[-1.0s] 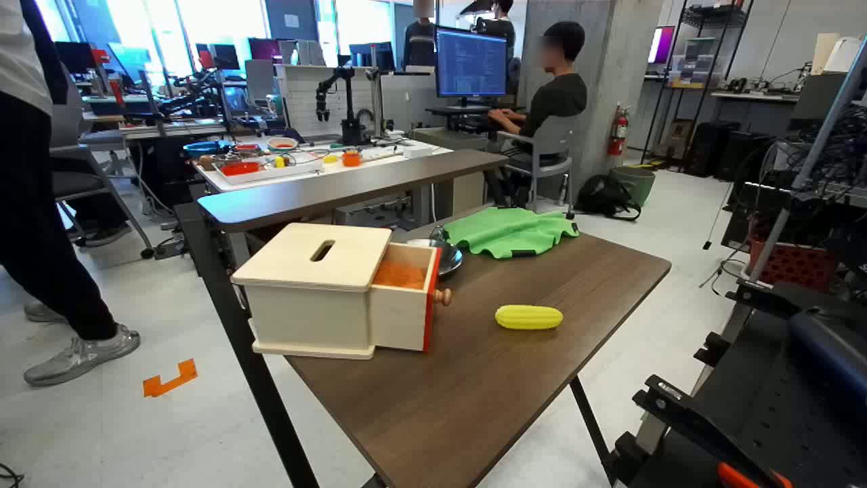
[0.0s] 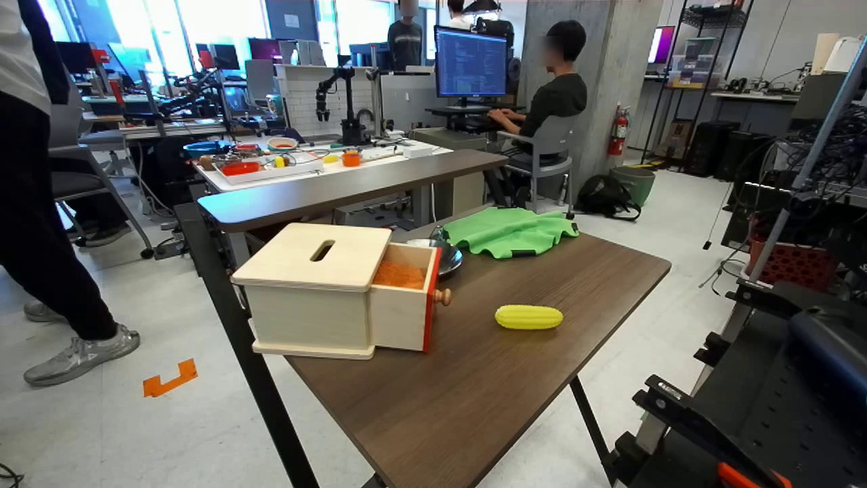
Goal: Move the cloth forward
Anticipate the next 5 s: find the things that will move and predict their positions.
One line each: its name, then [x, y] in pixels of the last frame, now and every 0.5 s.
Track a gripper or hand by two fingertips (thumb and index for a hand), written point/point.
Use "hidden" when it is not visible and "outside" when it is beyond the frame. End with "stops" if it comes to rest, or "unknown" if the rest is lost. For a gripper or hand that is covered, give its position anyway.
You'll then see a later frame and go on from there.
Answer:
human hand: outside outside outside outside outside outside [817, 228]/[788, 226] [808, 236]/[780, 238] [793, 249]/[765, 258] [797, 263]/[769, 275] [849, 269]/[818, 282]
gripper: outside outside outside [782, 28]/[716, 32] [698, 94]/[642, 98] [616, 135]/[570, 140] [563, 169]/[524, 171] [545, 187]/[511, 190] [532, 208]/[500, 211] [531, 225]/[500, 229] [540, 234]/[509, 239]

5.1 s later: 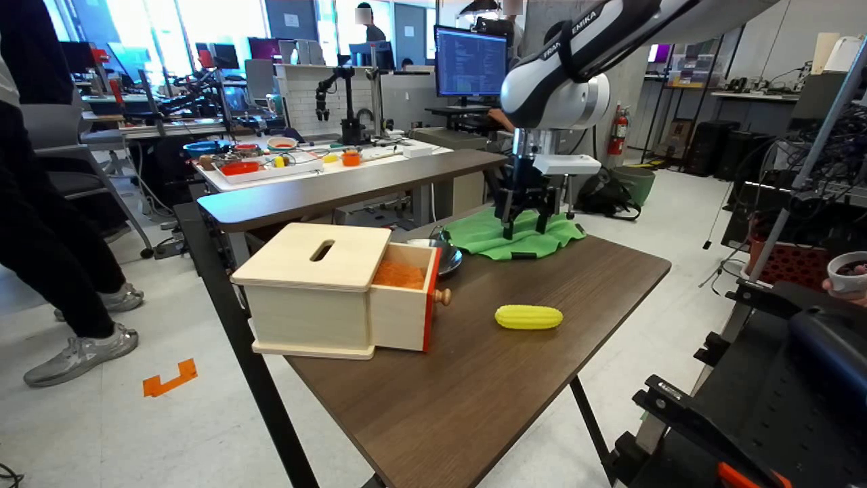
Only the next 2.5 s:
green cloth: [513, 233] [526, 239] [538, 246] [556, 260] [570, 277] [573, 283]
gripper: [540, 235]/[510, 240] [547, 237]/[518, 245] [566, 243]/[537, 253] [591, 260]/[561, 271] [612, 283]/[578, 298] [622, 270]/[585, 287]

